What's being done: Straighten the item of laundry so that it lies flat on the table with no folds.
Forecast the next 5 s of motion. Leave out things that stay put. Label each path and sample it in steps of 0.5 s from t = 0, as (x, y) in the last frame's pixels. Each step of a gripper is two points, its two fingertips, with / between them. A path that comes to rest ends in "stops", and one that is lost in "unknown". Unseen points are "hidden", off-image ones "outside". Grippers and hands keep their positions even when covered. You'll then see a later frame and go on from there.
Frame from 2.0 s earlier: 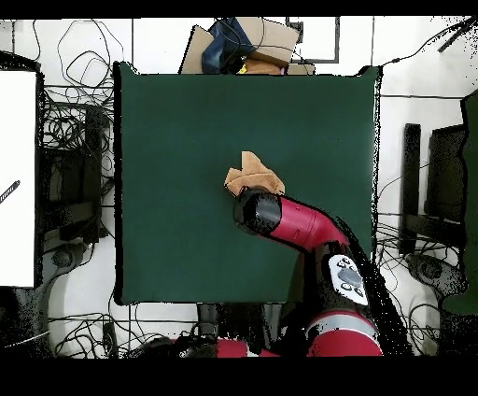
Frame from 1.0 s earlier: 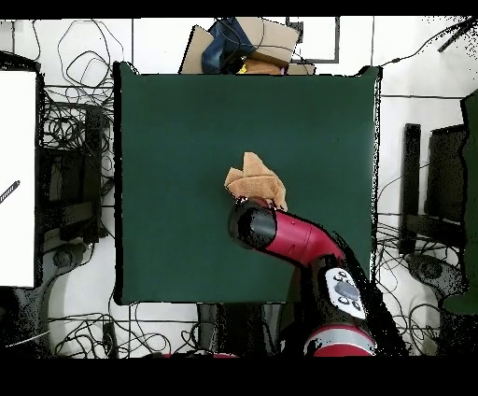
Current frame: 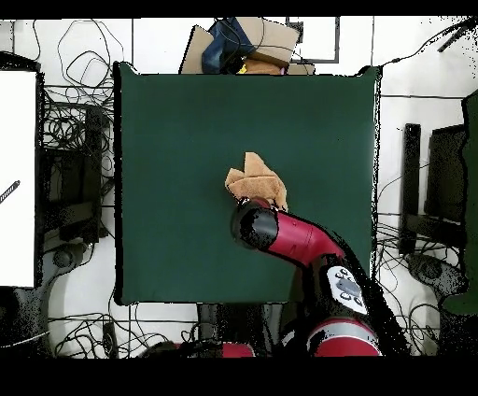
gripper: (253, 202)/(267, 205) (258, 194)/(272, 197) (259, 187)/(273, 190) (264, 187)/(265, 187) (264, 186)/(264, 187) (264, 187)/(264, 187) (263, 187)/(264, 187) (263, 188)/(263, 188) (264, 187)/(264, 187) (263, 189)/(264, 189) (262, 191)/(262, 191)

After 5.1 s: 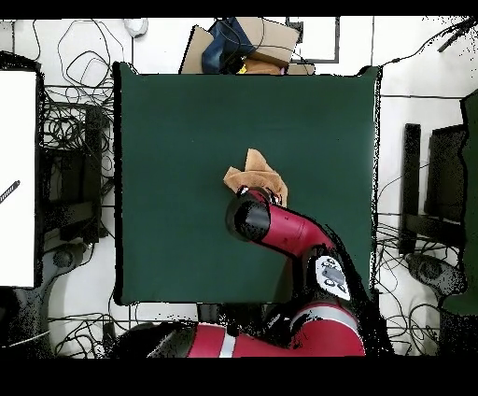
orange cloth: (256, 183) (254, 183) (251, 181) (254, 179) (259, 178) (263, 176) (259, 177) (257, 179) stops
gripper: (262, 191)/(262, 191) (256, 192)/(257, 192) (254, 189)/(254, 189) (261, 188)/(262, 188) (266, 187)/(266, 187) (268, 184)/(268, 184) (258, 184)/(259, 184) (256, 186)/(257, 186) stops

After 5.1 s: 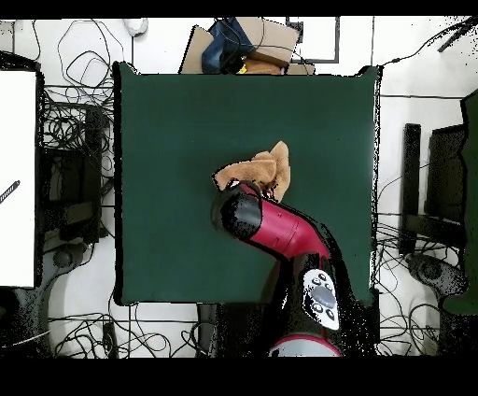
orange cloth: (253, 181) (248, 184) (248, 186) (251, 187) (252, 188) (252, 188) (250, 196) stops
gripper: (253, 186)/(253, 186) (243, 186)/(244, 186) (248, 186)/(248, 186) (254, 186)/(254, 186) (254, 185)/(254, 185) (253, 185)/(254, 185) (246, 183)/(261, 188) (246, 183)/(261, 188) (245, 182)/(260, 187) (247, 173)/(262, 178) (251, 162)/(266, 167)

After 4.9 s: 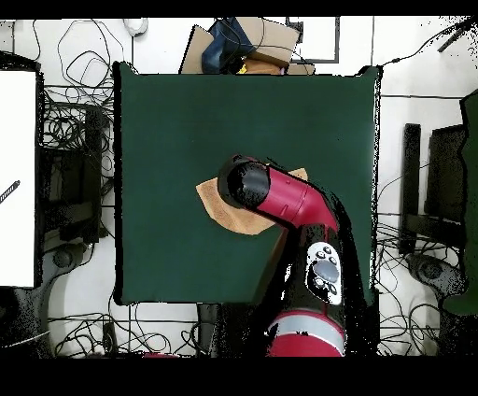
gripper: (250, 163)/(265, 168) (258, 157)/(272, 162) (266, 157)/(281, 162) (263, 159)/(277, 164) (260, 162)/(274, 167) (263, 161)/(277, 166) (262, 164)/(276, 169) (260, 169)/(274, 174) (265, 174)/(265, 174) stops

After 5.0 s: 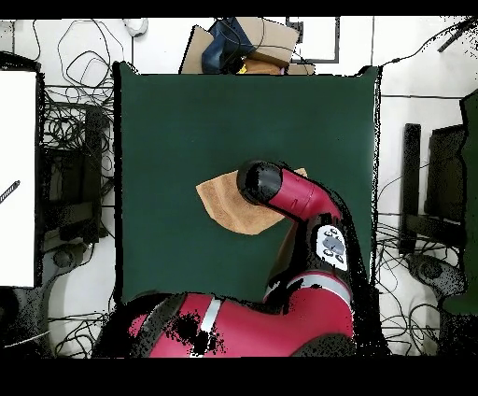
gripper: (266, 173)/(267, 174) (264, 171)/(277, 175) (269, 170)/(282, 175) (267, 173)/(280, 178) (262, 177)/(274, 181) (262, 176)/(274, 180) (267, 177)/(267, 177) (267, 177)/(267, 177) (268, 177)/(268, 177) (263, 174)/(276, 178) (263, 174)/(276, 178)

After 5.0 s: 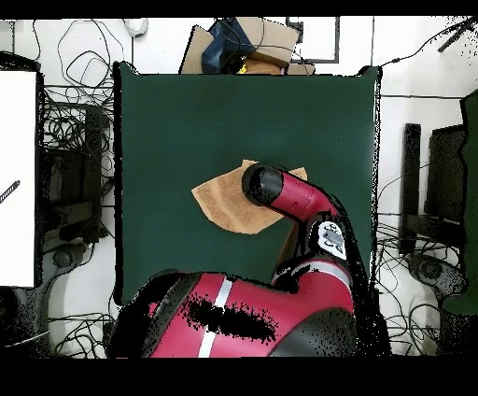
orange cloth: (249, 196) (249, 196) (249, 195) (249, 190) (249, 186) (249, 182) stops
gripper: (263, 174)/(276, 178) (263, 174)/(275, 178) (262, 171)/(275, 175) (261, 162)/(274, 166) (260, 156)/(273, 159) (260, 152)/(273, 156) (263, 152)/(266, 153) (264, 153)/(264, 153) (264, 153)/(264, 153) (266, 154)/(266, 154) (270, 160)/(271, 160)

